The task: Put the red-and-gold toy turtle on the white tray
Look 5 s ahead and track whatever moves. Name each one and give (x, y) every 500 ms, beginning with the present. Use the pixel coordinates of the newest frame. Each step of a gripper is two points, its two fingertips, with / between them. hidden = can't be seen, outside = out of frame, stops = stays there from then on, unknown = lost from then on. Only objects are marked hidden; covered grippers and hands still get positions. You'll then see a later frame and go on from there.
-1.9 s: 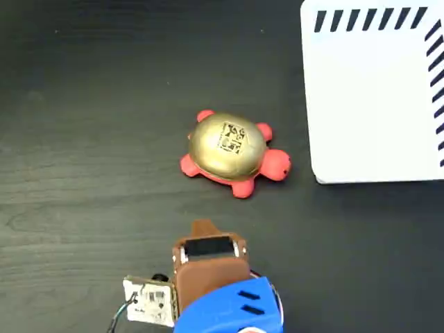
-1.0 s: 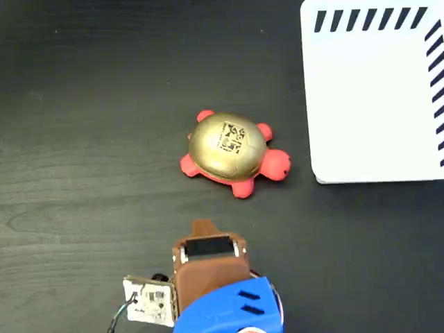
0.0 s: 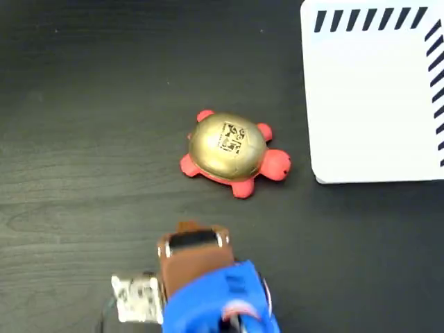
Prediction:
brown robot gripper: (187, 223)/(189, 228) (222, 155)/(222, 163) (235, 128)/(232, 150) (236, 121)/(230, 162) (237, 115)/(229, 174) (234, 114)/(224, 181) (232, 116)/(221, 186) (232, 118)/(222, 189) (233, 118)/(223, 189) (235, 123)/(226, 190) (242, 118)/(233, 176)

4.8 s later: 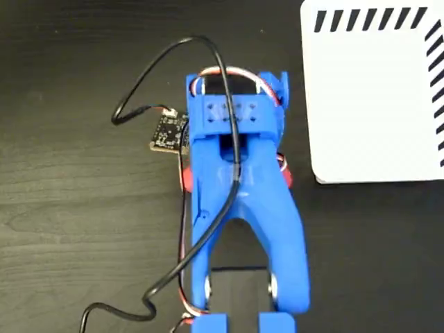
red-and-gold toy turtle: (236, 164) (248, 125) (302, 107) (359, 89) (400, 76) (397, 78) (389, 88) (383, 91) (381, 87) stops
brown robot gripper: (236, 133)/(227, 190) (250, 95)/(241, 155) (306, 77)/(291, 135) (366, 60)/(343, 117) (409, 47)/(381, 103) (407, 49)/(379, 105) (403, 52)/(372, 114) (400, 49)/(367, 117) (398, 43)/(365, 115) (390, 27)/(364, 93) (328, 65)/(312, 110)

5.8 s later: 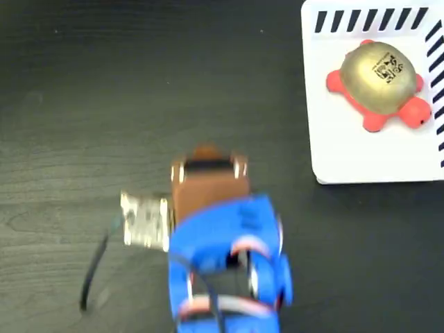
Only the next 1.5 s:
brown robot gripper: (207, 145)/(207, 153) (205, 173)/(206, 180) (203, 202)/(204, 208) (202, 221)/(203, 226)

